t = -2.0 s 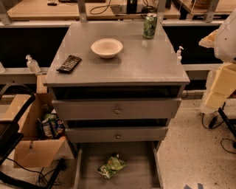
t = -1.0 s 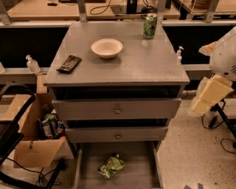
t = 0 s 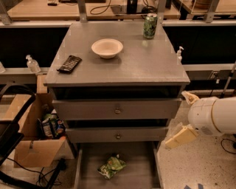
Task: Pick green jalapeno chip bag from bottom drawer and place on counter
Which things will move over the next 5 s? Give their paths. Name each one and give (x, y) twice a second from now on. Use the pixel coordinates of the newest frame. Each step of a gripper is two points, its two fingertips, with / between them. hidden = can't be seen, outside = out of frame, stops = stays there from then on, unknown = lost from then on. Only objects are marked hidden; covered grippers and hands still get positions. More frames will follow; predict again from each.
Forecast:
robot gripper with yellow fingers: (165, 147)/(182, 93) (163, 141)/(184, 89) (156, 144)/(179, 96) (146, 151)/(170, 108) (136, 158)/(161, 120) (134, 162)/(158, 126) (132, 166)/(154, 132) (128, 169)/(148, 138) (125, 171)/(142, 145) (120, 171)/(137, 146) (116, 172)/(131, 148)

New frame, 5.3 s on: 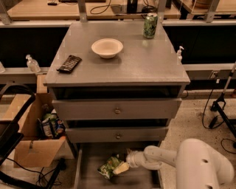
green jalapeno chip bag: (112, 167) (111, 168) (108, 170) (107, 171) (107, 171) (110, 168) (112, 164) (113, 163) (112, 166) (111, 169) (115, 154)
robot gripper with yellow fingers: (114, 172)/(128, 149) (109, 172)/(120, 152) (105, 172)/(112, 159) (105, 170)/(110, 162) (105, 171)/(108, 165) (108, 167)/(109, 162) (110, 164)/(112, 158) (112, 163)/(113, 157) (111, 166)/(112, 159) (110, 168)/(112, 162) (114, 153)/(116, 146)

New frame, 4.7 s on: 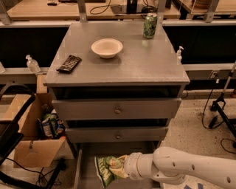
green jalapeno chip bag: (111, 170) (118, 146) (123, 120) (124, 87) (121, 74) (126, 66) (137, 46) (143, 35) (145, 34) (144, 35) (146, 43)
robot gripper with yellow fingers: (110, 169)/(112, 163) (116, 145)/(118, 138) (120, 118)/(122, 110) (119, 84)/(121, 77) (115, 71)/(117, 63) (120, 62)/(121, 55) (130, 43)/(131, 36) (136, 32)/(138, 25) (139, 31)/(140, 23) (138, 32)/(139, 24) (132, 37)/(144, 21)

